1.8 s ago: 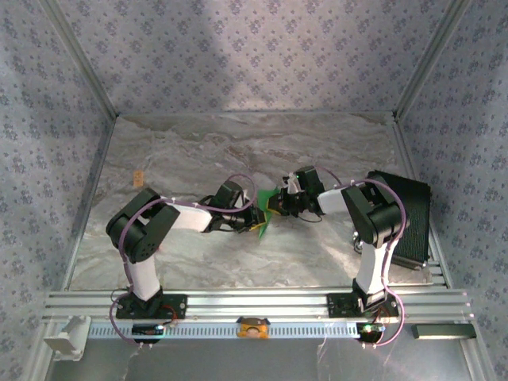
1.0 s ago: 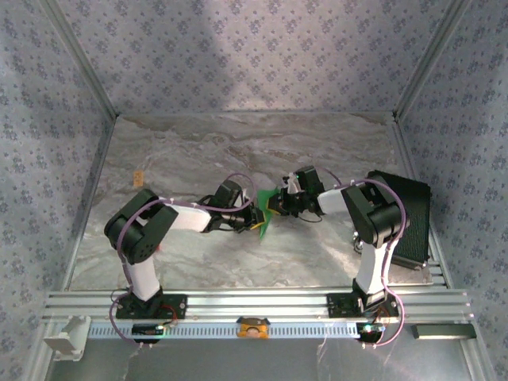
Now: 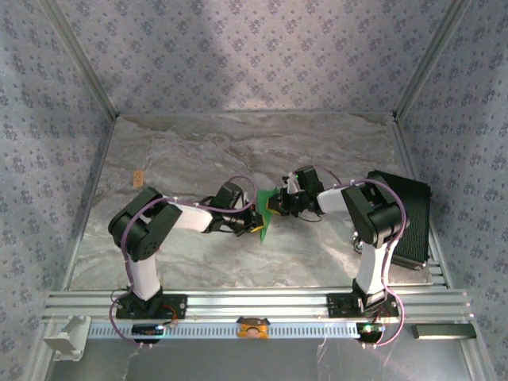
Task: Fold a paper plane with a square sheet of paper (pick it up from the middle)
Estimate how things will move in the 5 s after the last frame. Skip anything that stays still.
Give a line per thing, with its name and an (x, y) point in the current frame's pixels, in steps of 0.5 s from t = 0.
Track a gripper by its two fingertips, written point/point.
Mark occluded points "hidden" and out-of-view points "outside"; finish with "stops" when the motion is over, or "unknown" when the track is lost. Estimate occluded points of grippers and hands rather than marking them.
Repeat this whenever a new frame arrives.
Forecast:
robot's left gripper: (264, 226)/(264, 226) (263, 230)/(264, 229) (262, 233)/(262, 233) (261, 236)/(262, 235) (260, 238)/(262, 238) (260, 240)/(260, 240) (255, 245)/(260, 244) (264, 221)/(265, 220) (269, 223)/(269, 223) (268, 226)/(268, 226) (263, 238)/(264, 238)

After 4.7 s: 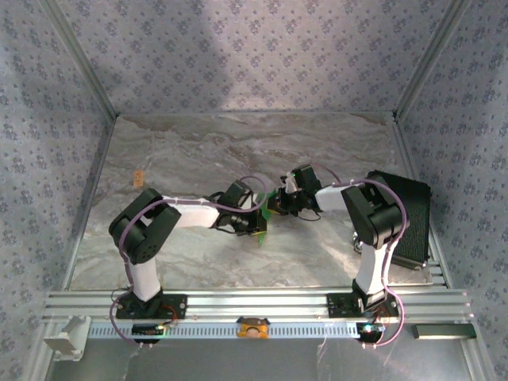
robot's left gripper: (266, 231)/(266, 230) (260, 242)/(261, 242) (255, 244)/(257, 244) (264, 215)/(265, 214) (266, 221)/(266, 221) (266, 228)/(266, 228) stops
robot's right gripper: (267, 208)/(267, 208) (267, 208)/(267, 208) (267, 208)/(267, 208) (267, 208)/(267, 208) (271, 207)/(272, 207) (271, 209)/(271, 209) (271, 216)/(272, 216) (277, 209)/(278, 209) (286, 200)/(287, 201) (280, 198)/(281, 198) (274, 214)/(275, 214)

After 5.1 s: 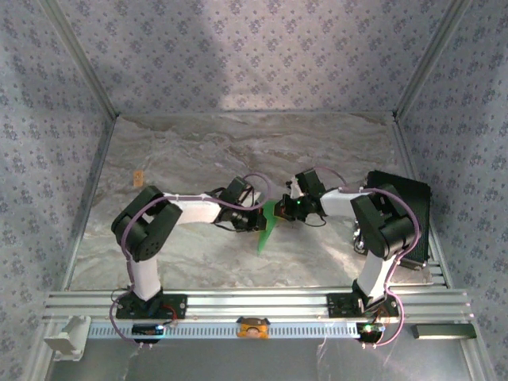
robot's left gripper: (266, 229)/(266, 229) (267, 225)/(267, 225) (272, 229)/(272, 229) (275, 226)/(275, 226) (273, 230)/(273, 230) (264, 243)/(265, 243) (259, 256)/(260, 256) (258, 232)/(259, 232) (268, 229)/(268, 229) stops
robot's right gripper: (274, 214)/(275, 214) (275, 213)/(275, 213) (275, 213)/(275, 213) (275, 213)/(276, 213) (275, 213)/(276, 213) (275, 213)/(276, 213) (275, 213)/(276, 213) (276, 213)/(276, 213) (277, 212)/(277, 212) (275, 211)/(276, 211) (290, 193)/(290, 194)

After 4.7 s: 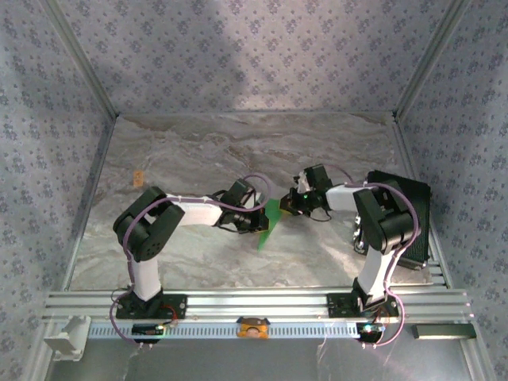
green folded paper: (271, 220) (272, 219) (273, 217) (273, 218) (273, 218) (273, 218) (273, 218) (270, 218) (264, 217) (256, 213) (253, 215)
robot's left gripper: (268, 229)/(268, 229) (268, 229)/(268, 229) (262, 215)/(267, 214) (254, 222)/(260, 220) (260, 226)/(265, 224) (263, 227)/(266, 226) (266, 228)/(269, 227) (271, 229)/(272, 229) (264, 220)/(264, 220) (253, 219)/(253, 219) (250, 223)/(250, 223)
robot's right gripper: (280, 208)/(280, 208) (289, 195)/(290, 196) (287, 213)/(290, 214) (280, 218)/(284, 220) (278, 220)/(282, 222) (278, 221)/(281, 222) (276, 221)/(279, 222) (276, 221)/(278, 222) (281, 214)/(284, 216) stops

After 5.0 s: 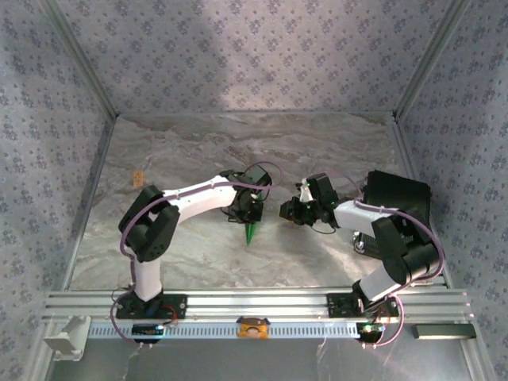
robot's left gripper: (250, 223)/(250, 223) (249, 225)/(250, 225) (248, 225)/(251, 225) (247, 227)/(250, 227) (247, 227)/(252, 228) (245, 227)/(254, 227) (245, 227)/(255, 226) (245, 224)/(255, 224) (243, 216)/(256, 217) (185, 185)/(213, 183) (131, 197)/(160, 190)
robot's right gripper: (279, 214)/(282, 216) (279, 214)/(282, 215) (279, 214)/(282, 216) (279, 216)/(282, 217) (281, 213)/(285, 215) (285, 212)/(288, 214) (286, 213)/(290, 215) (289, 209)/(293, 211) (292, 206)/(296, 208) (318, 171)/(337, 171) (334, 181)/(355, 179)

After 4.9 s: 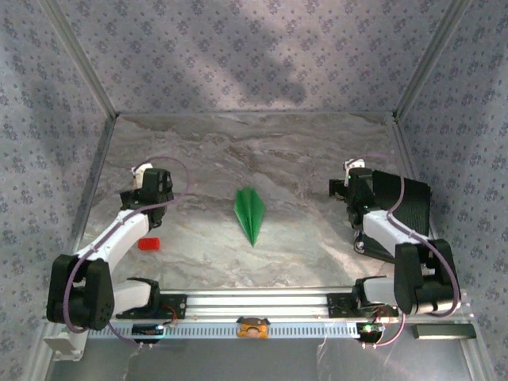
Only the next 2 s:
robot's left gripper: (131, 196)/(160, 188) (143, 188)/(171, 185) (142, 187)/(169, 184) stops

